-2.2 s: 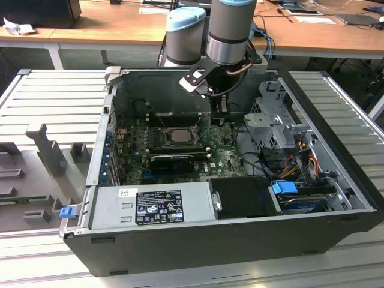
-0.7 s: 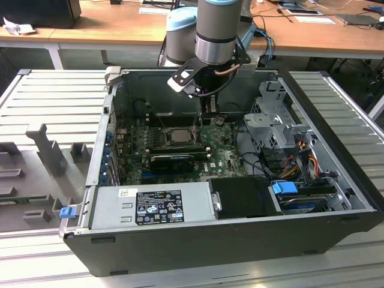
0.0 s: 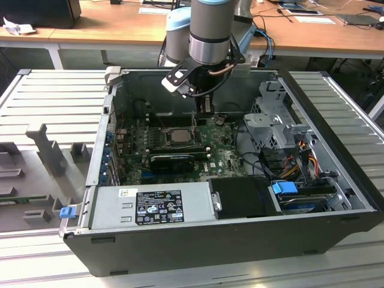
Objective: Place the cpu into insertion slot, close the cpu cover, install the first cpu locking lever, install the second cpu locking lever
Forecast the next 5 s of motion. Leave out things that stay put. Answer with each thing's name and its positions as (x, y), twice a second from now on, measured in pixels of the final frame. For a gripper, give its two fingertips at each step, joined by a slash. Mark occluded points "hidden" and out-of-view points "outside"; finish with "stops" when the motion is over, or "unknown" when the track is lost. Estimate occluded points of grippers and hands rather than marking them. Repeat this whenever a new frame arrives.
metal cpu cover: (193, 125) (183, 133) stops
second cpu locking lever: (194, 129) (183, 138) stops
gripper: (201, 125)/(201, 125) (199, 125)/(198, 125) (195, 126)/(195, 125) (191, 129)/(191, 129) (188, 129)/(188, 129) (183, 130)/(183, 129) (182, 130)/(182, 130) (181, 130)/(181, 130) (181, 128)/(181, 128) (182, 121)/(182, 121) (182, 119)/(182, 118)

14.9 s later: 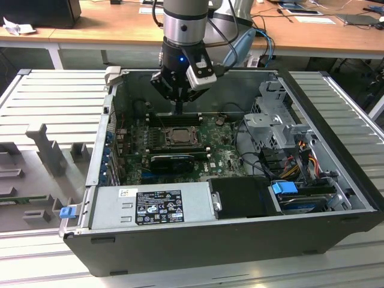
gripper: (179, 114)/(179, 114) (179, 114)/(179, 114) (179, 114)/(178, 114) (178, 115)/(178, 115) (172, 116)/(172, 116) (171, 117)/(170, 118) (164, 118)/(163, 118) (157, 119)/(156, 119) (153, 120)/(153, 120) (151, 121)/(150, 121) (150, 119)/(150, 119)

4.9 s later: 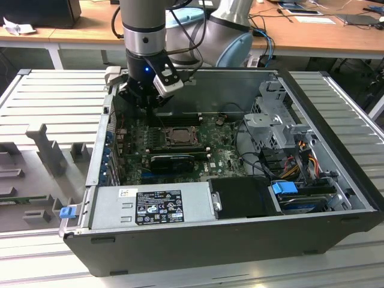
first cpu locking lever: (158, 118) (158, 118) (160, 118) (162, 117) (165, 117) (166, 117) (169, 118) (173, 120) (178, 122) stops
gripper: (150, 119)/(150, 119) (150, 116)/(150, 116) (152, 114)/(152, 114) (156, 114)/(156, 114) (160, 114)/(160, 114) (162, 114)/(162, 114) (165, 114)/(165, 114) (169, 114)/(169, 114) (173, 114)/(173, 114) (178, 114)/(178, 114) (178, 117)/(178, 117)

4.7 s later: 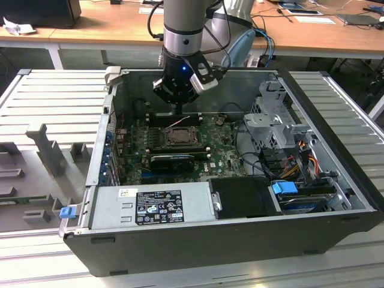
gripper: (179, 115)/(178, 115) (178, 118)/(178, 118) (179, 119)/(179, 119) (181, 119)/(181, 119) (182, 119)/(182, 119) (183, 120)/(183, 120) (185, 120)/(185, 120) stops

